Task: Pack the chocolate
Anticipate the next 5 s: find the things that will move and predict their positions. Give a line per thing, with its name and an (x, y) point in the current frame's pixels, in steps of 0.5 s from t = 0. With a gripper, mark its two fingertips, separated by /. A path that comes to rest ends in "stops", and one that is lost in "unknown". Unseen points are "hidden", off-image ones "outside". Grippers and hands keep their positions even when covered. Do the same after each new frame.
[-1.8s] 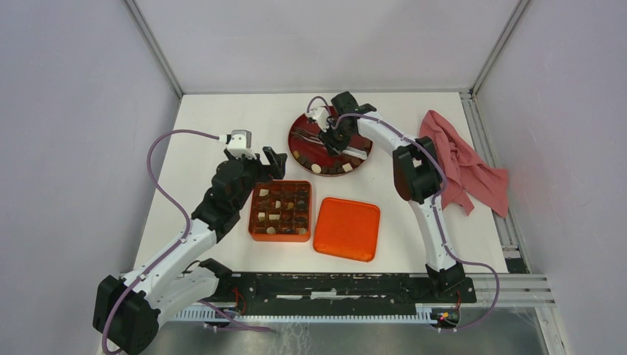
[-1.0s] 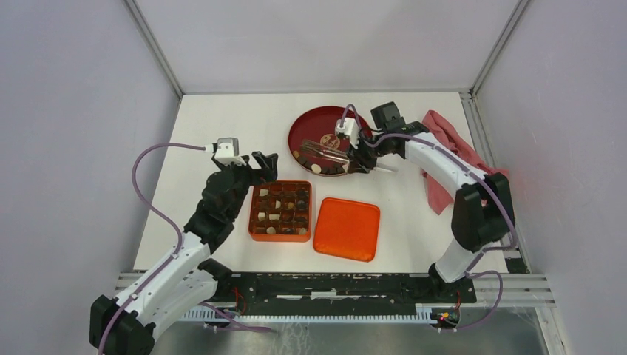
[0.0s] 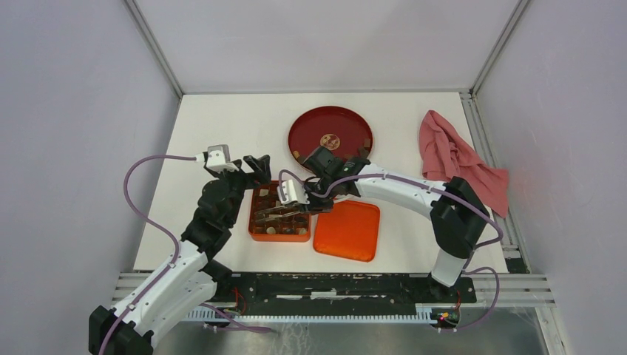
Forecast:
metal tongs: (308, 209) (305, 213) (303, 216) (318, 206) (333, 195) (347, 185) (346, 185) (347, 184) (347, 184) (348, 183) (351, 180)
robot's left gripper: (241, 159)/(267, 155) (241, 159)/(267, 155) (241, 159)/(267, 155) (241, 159)/(267, 155) (243, 160)/(267, 154) (239, 171)/(250, 165) (242, 184)/(254, 181) (251, 196)/(260, 195) (253, 200)/(261, 199) (255, 203)/(257, 202) (252, 197)/(252, 197)
robot's right gripper: (311, 213)/(309, 204) (310, 219)/(307, 211) (309, 221)/(306, 210) (307, 219)/(304, 210) (327, 212)/(325, 203) (348, 197)/(348, 189) (347, 197)/(347, 189) (348, 197)/(348, 188) (348, 197)/(348, 188) (348, 197)/(348, 188) (352, 193)/(352, 185)

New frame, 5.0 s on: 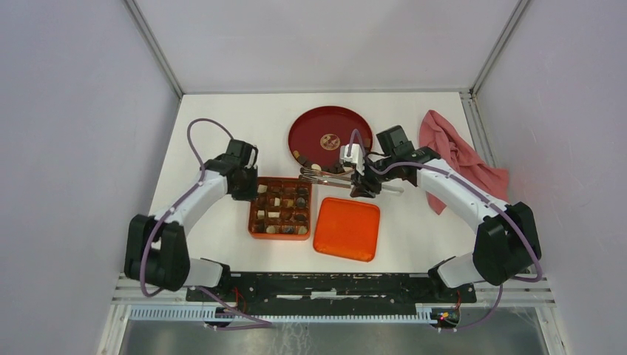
metal tongs: (350, 181) (372, 163) (372, 163) (372, 163) (372, 163) (372, 163) (378, 160) (393, 158) (405, 155) (407, 148) (404, 143)
orange chocolate box: (280, 208) (275, 189) (272, 186) (272, 188) (277, 201) (278, 208) stops
robot's left gripper: (254, 199)/(254, 199) (246, 181)/(246, 181) (241, 177)/(241, 177) (241, 177)/(241, 177) (250, 195)/(250, 195) (250, 203)/(250, 203) (249, 202)/(253, 202) (238, 180)/(257, 177) (243, 157)/(267, 160) (245, 164)/(268, 165) (244, 164)/(267, 164)
robot's right gripper: (351, 194)/(351, 186) (371, 177)/(374, 169) (372, 176)/(375, 168) (372, 176)/(374, 169) (371, 176)/(374, 169) (371, 177)/(374, 170) (376, 172)/(379, 165) (389, 171)/(394, 165) (398, 166)/(406, 163) (401, 152)/(410, 151) (395, 150)/(410, 148)

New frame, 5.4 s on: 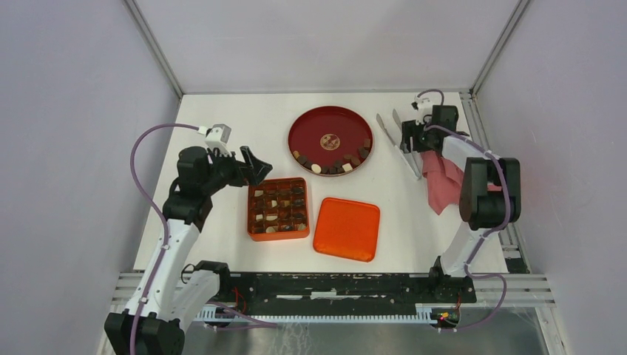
orange square lid: (347, 228) (347, 228) (347, 228) (347, 228) (347, 228) (347, 228) (346, 228) (345, 228) (344, 226) (345, 220) (345, 213)
robot's left gripper: (248, 164)/(270, 165) (261, 162)/(277, 165) (288, 181)/(299, 191) (336, 206)/(358, 210) (365, 215)/(378, 217) (369, 227)/(377, 230) (373, 229)/(379, 231) (374, 231)/(377, 232) (373, 232)/(373, 232) (377, 220)/(377, 220) (366, 206)/(366, 206)
robot's right gripper: (401, 146)/(418, 143) (402, 131)/(422, 114) (391, 158)/(406, 135) (396, 167)/(415, 149) (404, 161)/(428, 147) (407, 160)/(432, 147) (407, 159)/(432, 147) (407, 159)/(432, 147) (407, 159)/(432, 147) (403, 162)/(425, 147) (387, 180)/(398, 154)

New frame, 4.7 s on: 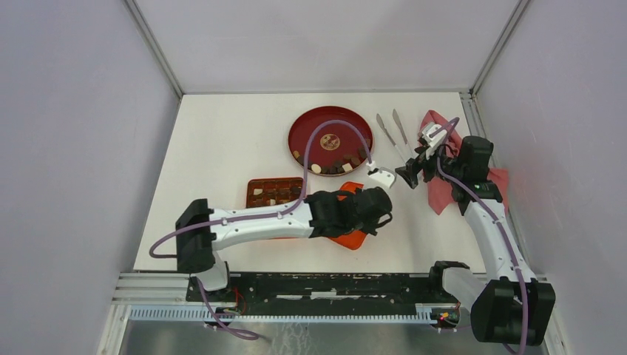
orange chocolate box: (276, 209) (276, 209) (276, 209) (276, 209) (276, 209) (276, 209) (276, 209) (281, 210) (295, 212) (305, 213) (307, 213)
orange square lid: (348, 216) (343, 210) (340, 206) (347, 212) (352, 208) (359, 192) (365, 179) (371, 169) (377, 164) stops
robot's left gripper: (375, 217)/(375, 217) (351, 202)/(351, 202) (352, 208)/(352, 208) (357, 215)/(357, 215) (334, 187)/(349, 198) (292, 186)/(304, 188) (298, 203)/(299, 203) (303, 208)/(303, 208) (322, 216)/(322, 216) (343, 214)/(344, 214) (300, 187)/(310, 188)
robot's right gripper: (396, 169)/(413, 150) (388, 192)/(390, 162) (362, 199)/(356, 176) (357, 201)/(356, 197) (367, 200)/(366, 197) (381, 189)/(381, 187) (383, 177)/(384, 175) (383, 176)/(384, 174) (385, 175)/(386, 173) (398, 168)/(399, 167) (391, 173)/(392, 171)

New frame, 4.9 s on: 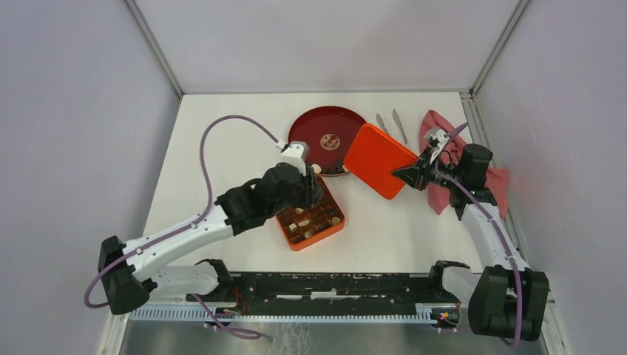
orange chocolate box: (307, 213) (307, 213) (307, 213) (307, 213) (307, 213) (310, 214) (319, 217) (324, 219) stops
orange square lid: (380, 161) (372, 161) (370, 162) (368, 164) (367, 165) (365, 166) (364, 168) (362, 167) (354, 159) (341, 157) (335, 168)
robot's left gripper: (312, 189)/(321, 190) (258, 192)/(270, 189) (255, 200)/(262, 196) (260, 199)/(268, 194) (252, 207)/(258, 198) (264, 206)/(269, 197) (282, 208)/(289, 198) (275, 193)/(292, 180) (299, 182)/(306, 177) (323, 168)/(325, 166) (311, 172)/(312, 172)
robot's right gripper: (392, 171)/(393, 170) (384, 173)/(385, 171) (383, 174)/(383, 173) (381, 175)/(382, 174) (380, 177)/(381, 175) (378, 178)/(379, 177) (378, 179)/(378, 178) (376, 180)/(376, 179) (369, 167)/(368, 167) (358, 166)/(357, 166) (358, 176)/(358, 162)

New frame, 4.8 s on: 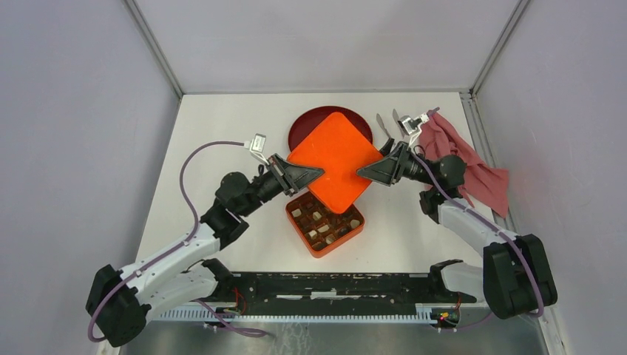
orange square lid: (336, 162) (333, 179) (332, 190) (327, 199) (322, 207) (321, 210) (322, 210) (325, 215) stops
robot's left gripper: (322, 169)/(322, 169) (315, 186)/(315, 186) (318, 194)/(319, 195) (282, 189)/(296, 191) (254, 198)/(273, 195) (268, 218)/(286, 209) (279, 222)/(294, 213) (282, 223)/(295, 216) (287, 224)/(299, 217) (291, 224)/(303, 218) (291, 220)/(301, 214)
robot's right gripper: (356, 171)/(354, 165) (357, 188)/(354, 171) (352, 190)/(351, 189) (352, 197)/(352, 196) (341, 210)/(341, 209) (336, 210)/(336, 210) (337, 205)/(337, 205) (338, 210)/(338, 210) (339, 208)/(339, 209) (338, 204)/(340, 204) (339, 196)/(341, 196)

